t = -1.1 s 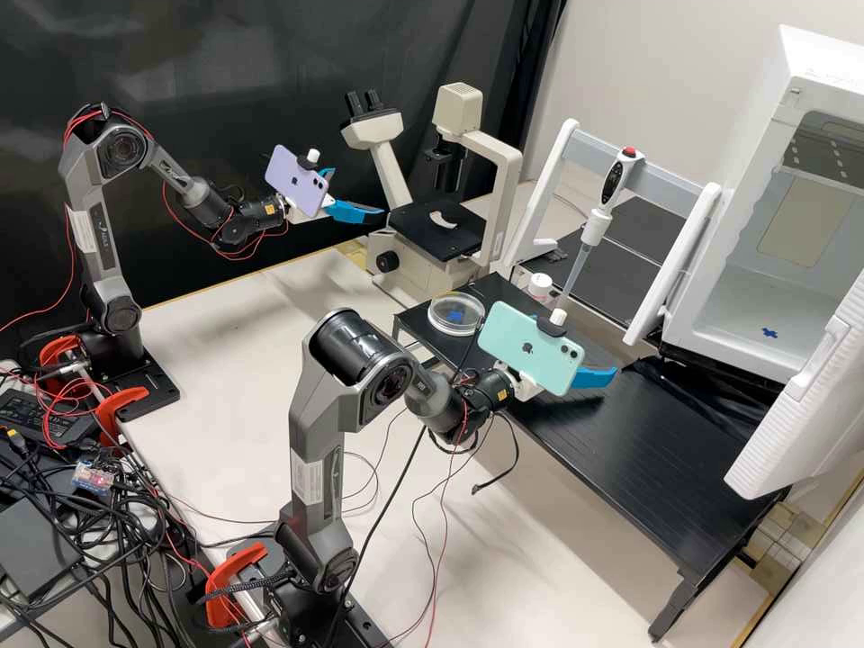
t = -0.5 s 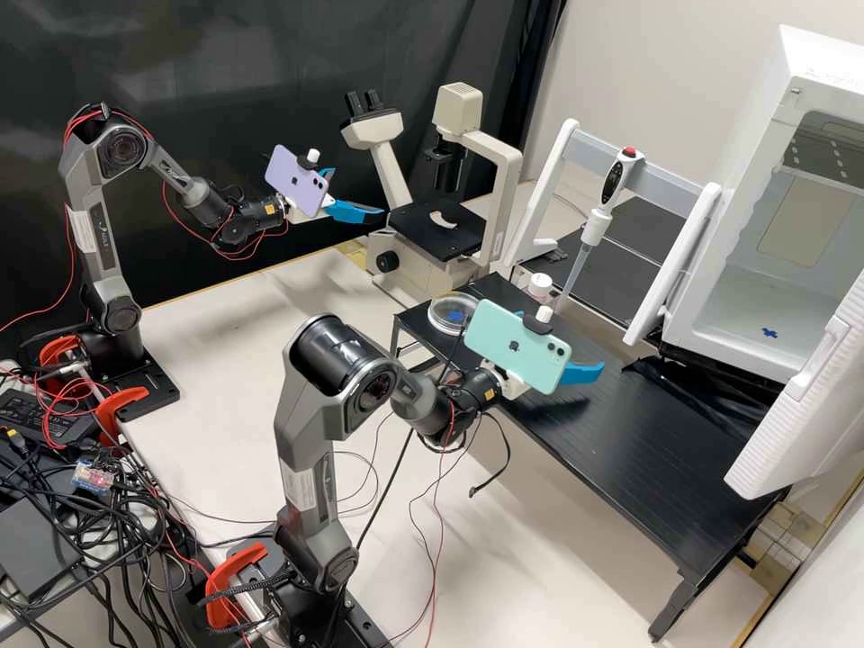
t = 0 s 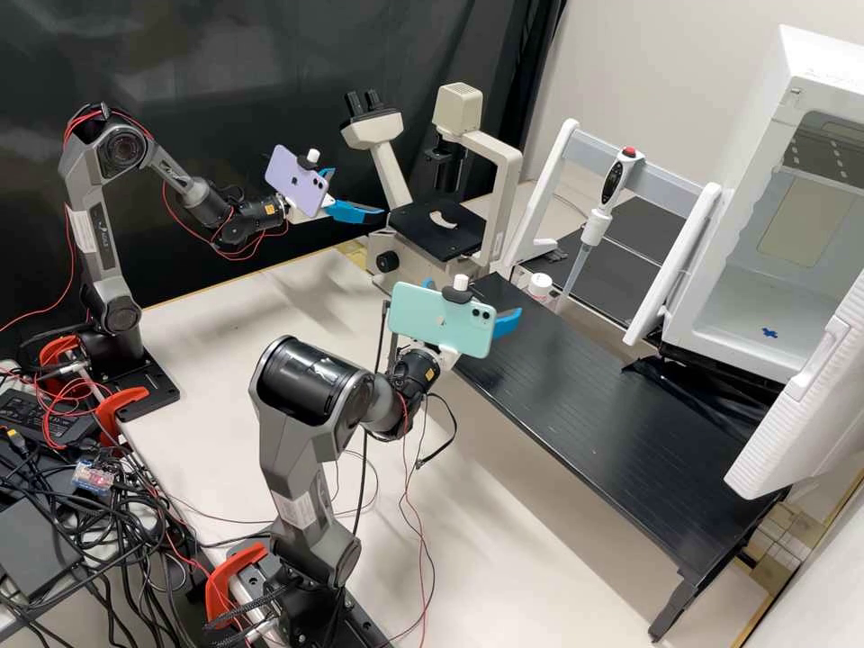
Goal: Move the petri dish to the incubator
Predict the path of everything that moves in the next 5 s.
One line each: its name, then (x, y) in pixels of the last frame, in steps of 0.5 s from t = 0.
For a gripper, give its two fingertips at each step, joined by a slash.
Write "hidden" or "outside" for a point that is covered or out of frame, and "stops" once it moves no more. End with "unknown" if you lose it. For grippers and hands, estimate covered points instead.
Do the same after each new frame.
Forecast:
clear petri dish: hidden (456, 313) (456, 313) (457, 313) (457, 311) (478, 314) (577, 328) (677, 343) (755, 346) (771, 334) (757, 331)
robot's right gripper: (520, 314)/(436, 283) (503, 329)/(422, 301) (488, 324)/(448, 309) (486, 323)/(446, 308) (485, 323)/(445, 308) (488, 323)/(448, 308) (577, 355)/(538, 329) (703, 366)/(662, 332) (791, 370)/(750, 331) (804, 336)/(764, 300) (784, 349)/(745, 317)

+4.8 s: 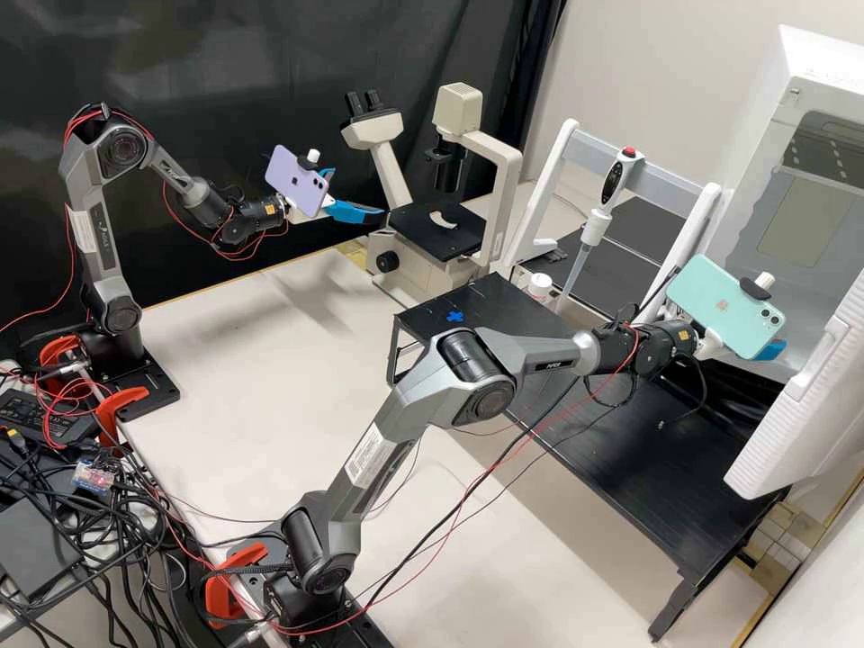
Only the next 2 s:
clear petri dish: (755, 328) (760, 336) (765, 347) stops
robot's right gripper: (784, 345)/(746, 311) (790, 354)/(752, 322) (813, 377)/(735, 312) (801, 383)/(724, 318) (794, 394)/(712, 328)

